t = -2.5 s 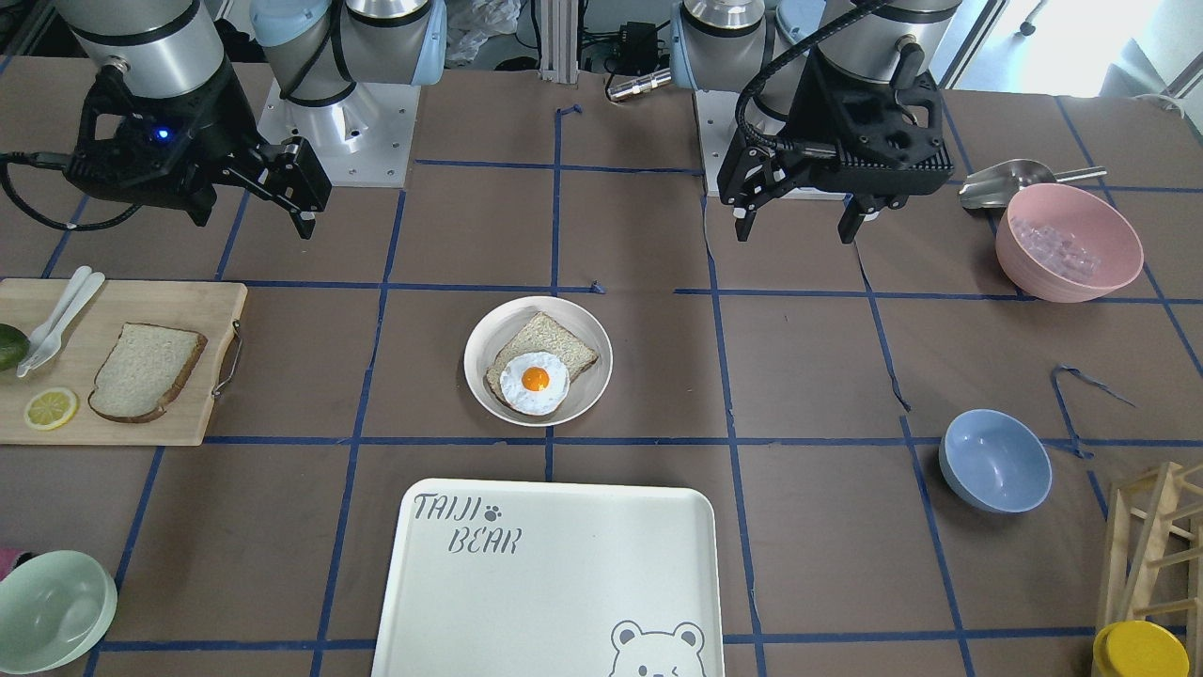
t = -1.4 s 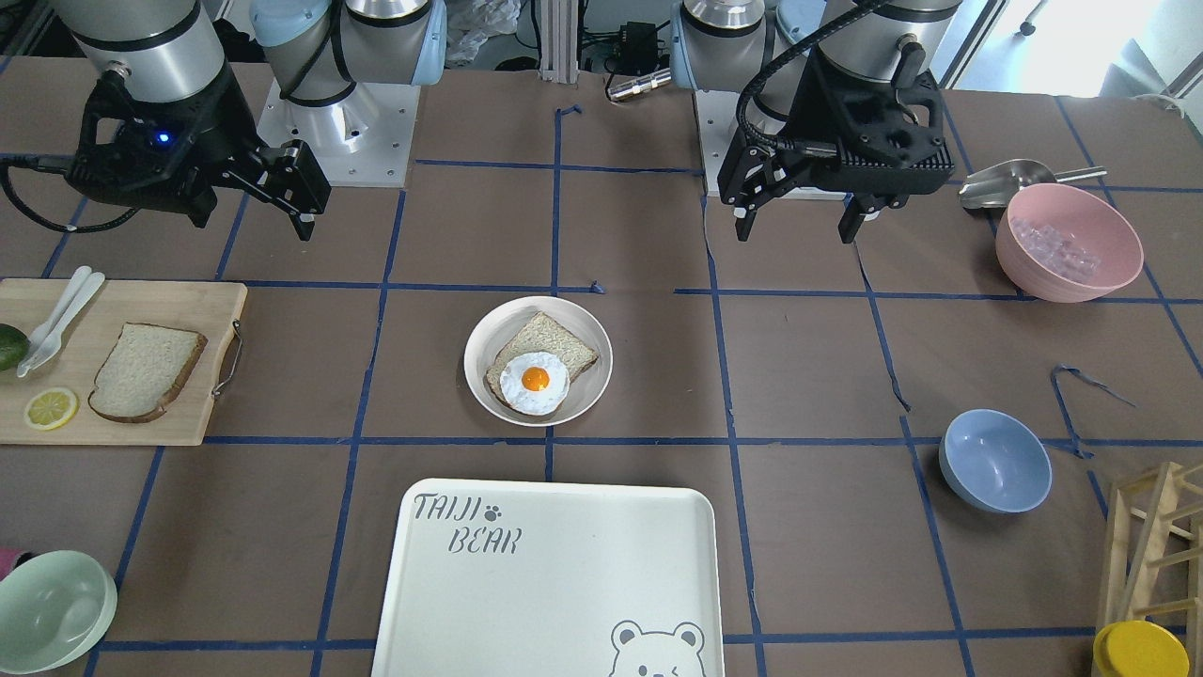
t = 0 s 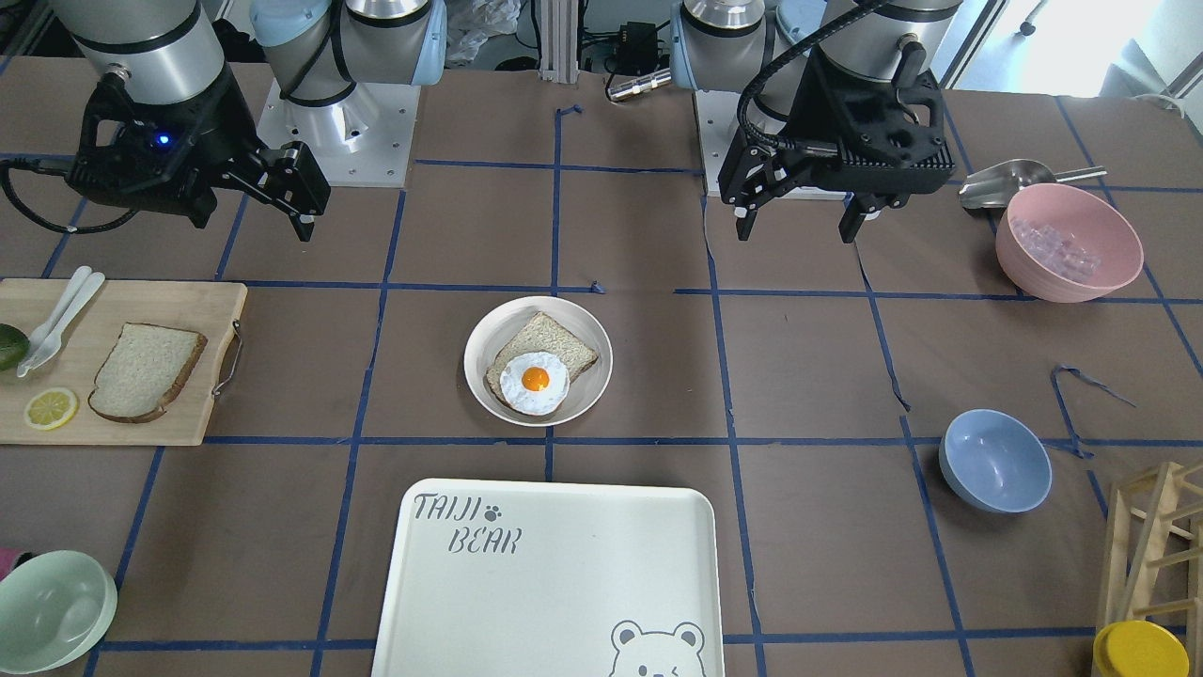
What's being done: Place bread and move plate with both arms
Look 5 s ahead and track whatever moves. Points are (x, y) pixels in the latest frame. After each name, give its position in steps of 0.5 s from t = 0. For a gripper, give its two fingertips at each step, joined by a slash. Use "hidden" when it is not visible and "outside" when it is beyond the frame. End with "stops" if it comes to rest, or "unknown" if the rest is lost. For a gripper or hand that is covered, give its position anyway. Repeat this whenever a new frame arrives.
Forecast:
robot's right gripper: (306, 234)/(211, 222) (307, 235)/(213, 223) (310, 240)/(216, 229) (313, 247)/(221, 236) (301, 277)/(212, 264) (224, 330)/(142, 314) (198, 383)/(137, 365) (181, 398)/(135, 381) (168, 411)/(127, 395) (168, 410)/(132, 395) (165, 407)/(140, 397)

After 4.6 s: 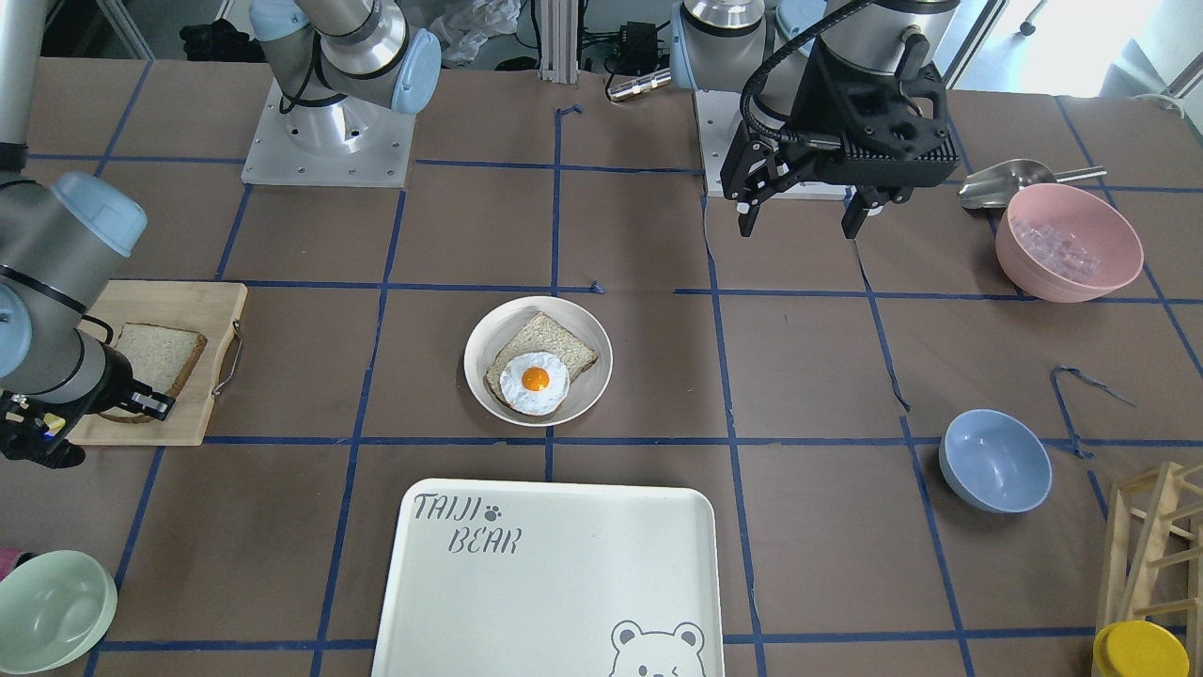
plain bread slice: (147, 370) (147, 370) (147, 370) (150, 366) (157, 357) (235, 351) (365, 347) (495, 343) (527, 346) (536, 350) (541, 355)
robot's right gripper: (168, 409)/(132, 395) (165, 407)/(141, 398) (155, 404)/(152, 402) (152, 400)/(149, 399) (149, 377)/(146, 376) (194, 352)/(191, 351) (351, 341)/(348, 340) (492, 348)/(490, 347) (532, 358)/(530, 356) (535, 361)/(533, 360) (542, 388)/(535, 383)

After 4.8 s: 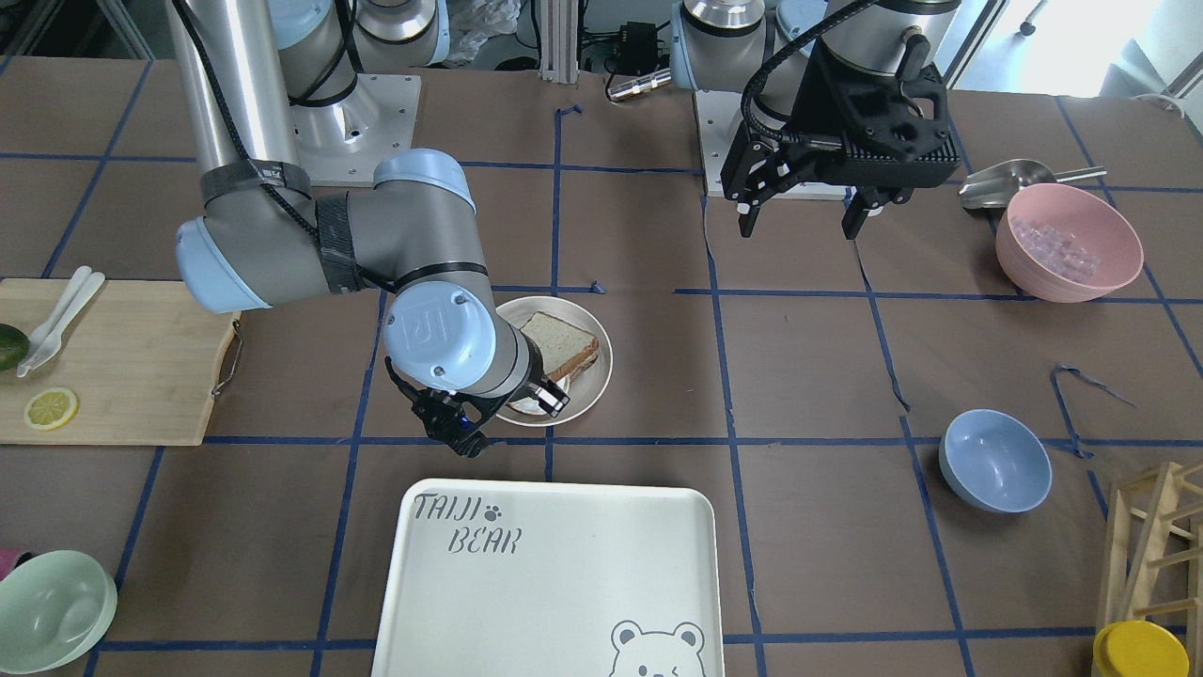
robot's left gripper: (841, 234)/(748, 232) (841, 233)/(748, 231) (841, 234)/(747, 232) (832, 251)/(740, 249) (793, 293)/(711, 299) (705, 330)/(637, 345) (654, 340)/(595, 356) (632, 348)/(578, 361) (636, 344)/(582, 356) stops
robot's right gripper: (538, 374)/(536, 372) (552, 408)/(525, 384) (503, 394)/(447, 365) (411, 310)/(323, 299) (366, 274)/(272, 271) (353, 275)/(257, 272) stops

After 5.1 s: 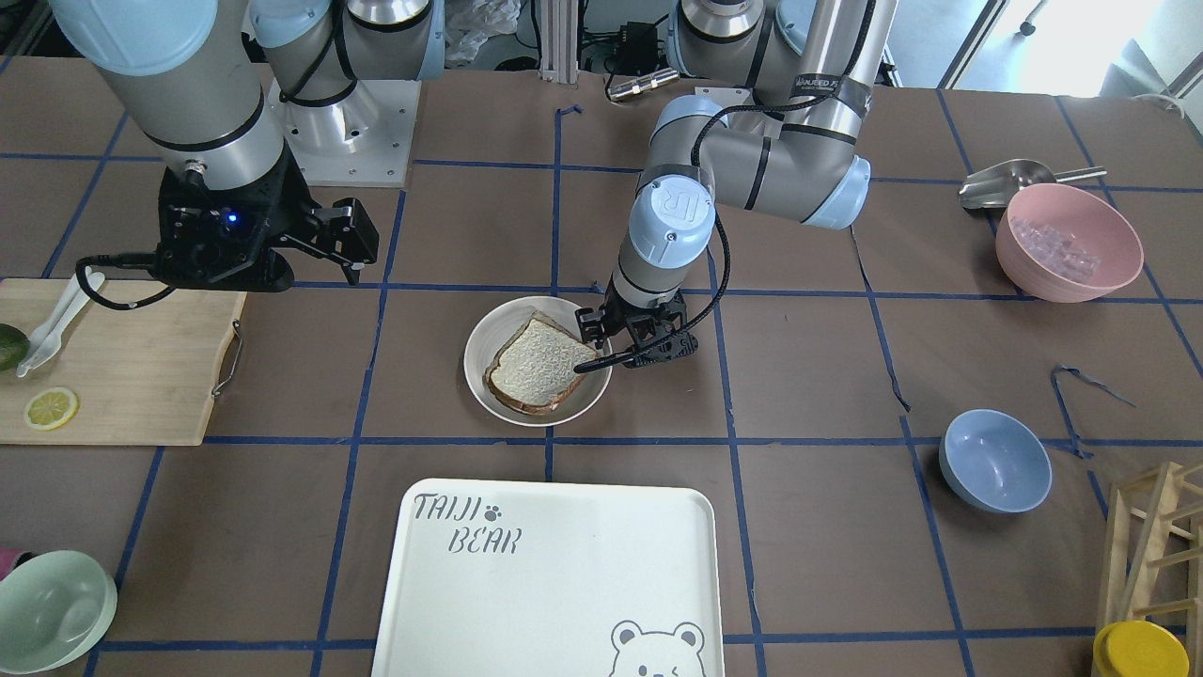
plain bread slice: (541, 365) (548, 371) (555, 377) (562, 383) (570, 400) (567, 465) (563, 538) (558, 606) stops
round white plate: (538, 361) (546, 367) (554, 372) (562, 378) (568, 394) (565, 457) (559, 529) (554, 594) stops
bread slice with egg topping: (541, 361) (548, 367) (555, 372) (562, 378) (570, 396) (566, 459) (560, 531) (554, 596) stops
robot's left gripper: (633, 342)/(591, 352) (617, 350)/(605, 353) (614, 353)/(610, 354) (622, 360)/(619, 360) (635, 383)/(632, 384) (635, 454)/(632, 454) (632, 557)/(629, 558) (631, 571)/(627, 573) (670, 533)/(616, 550) (711, 407)/(636, 420) (766, 262)/(683, 263)
robot's right gripper: (353, 277)/(258, 274) (353, 277)/(259, 274) (352, 277)/(258, 274) (348, 278)/(254, 274) (349, 278)/(255, 274) (349, 278)/(255, 274) (346, 277)/(252, 274) (284, 281)/(190, 272) (282, 259)/(185, 250) (295, 240)/(196, 233) (297, 235)/(197, 228)

